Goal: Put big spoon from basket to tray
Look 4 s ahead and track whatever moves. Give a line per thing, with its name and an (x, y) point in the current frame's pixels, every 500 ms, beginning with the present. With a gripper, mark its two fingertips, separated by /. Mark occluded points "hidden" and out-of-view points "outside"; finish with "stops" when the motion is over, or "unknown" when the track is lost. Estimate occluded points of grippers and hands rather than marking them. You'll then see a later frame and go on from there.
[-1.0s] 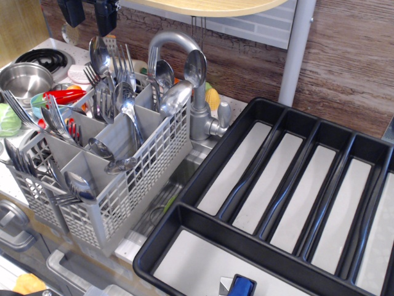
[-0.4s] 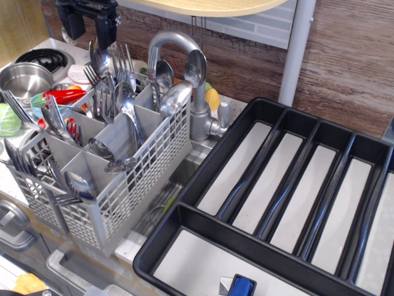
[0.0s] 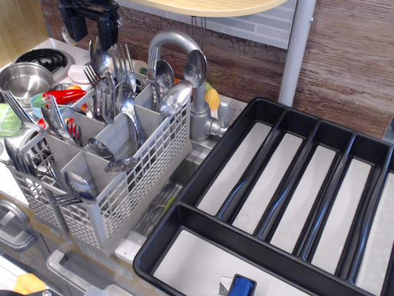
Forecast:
big metal spoon: (110, 83) (109, 83) (109, 83) (110, 74) (115, 42) (158, 52) (226, 89) (282, 126) (289, 162)
large metal fork: (129, 90) (129, 90) (129, 90) (131, 90) (138, 90) (139, 91) (134, 93) (131, 94) (131, 94)
smaller metal spoon: (132, 120) (132, 120) (132, 120) (132, 121) (128, 127) stops
black robot gripper: (78, 41)/(106, 49) (83, 49)/(106, 57) (91, 52)/(98, 55) (89, 51)/(97, 54) outside outside outside (246, 79)/(258, 79) (264, 124)/(278, 125)

